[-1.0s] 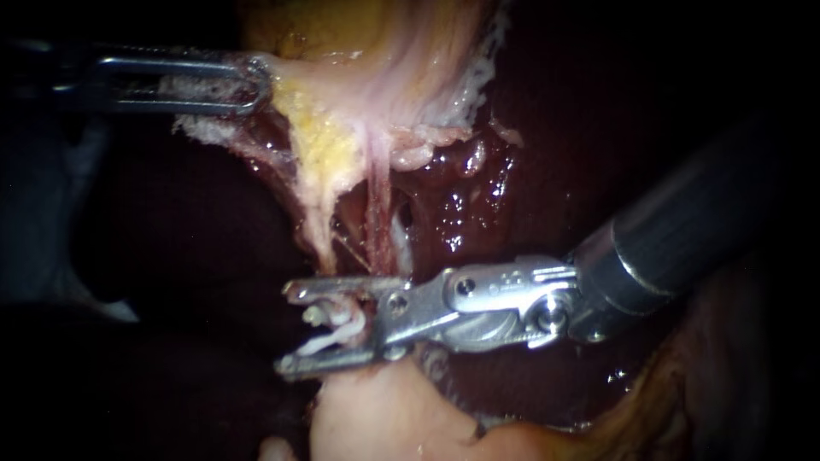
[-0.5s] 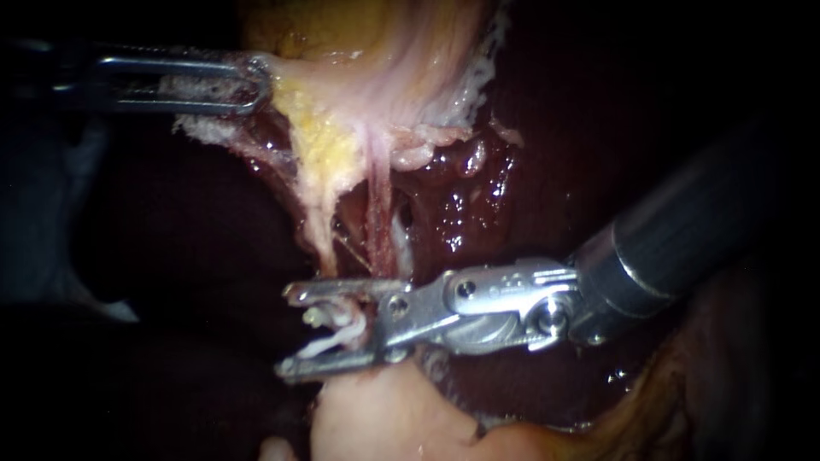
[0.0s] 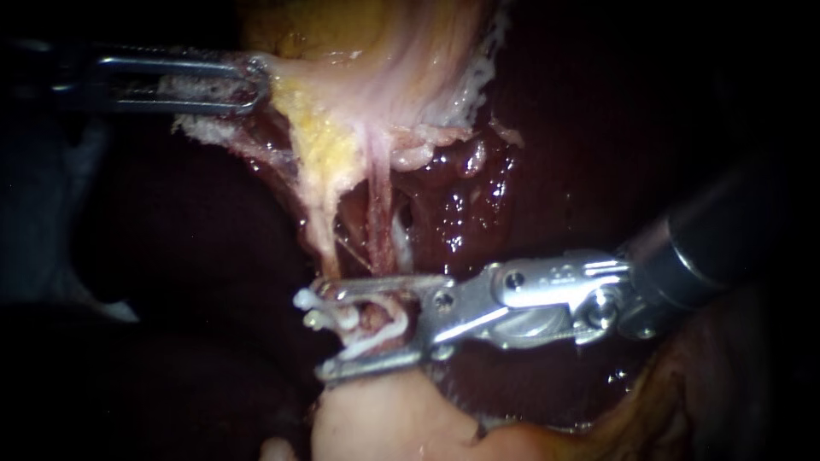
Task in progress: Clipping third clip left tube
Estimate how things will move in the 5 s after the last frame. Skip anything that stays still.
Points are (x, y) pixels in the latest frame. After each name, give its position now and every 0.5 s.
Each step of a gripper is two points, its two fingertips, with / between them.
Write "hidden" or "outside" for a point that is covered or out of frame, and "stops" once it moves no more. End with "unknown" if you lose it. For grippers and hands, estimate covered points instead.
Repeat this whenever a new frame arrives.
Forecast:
white surgical clip: (373, 323) (397, 301) (389, 289) (363, 282) (316, 283) (298, 275) (296, 230) (322, 225) (323, 225) (316, 231) (310, 236)
right gripper: (315, 289)/(319, 374) (351, 270)/(347, 347) (343, 258)/(340, 333) (321, 255)/(312, 329) (273, 256)/(264, 329) (255, 246)/(244, 318) (252, 201)/(238, 270) (272, 200)/(256, 271) (272, 202)/(258, 274) (264, 214)/(256, 266) (257, 226)/(254, 257)

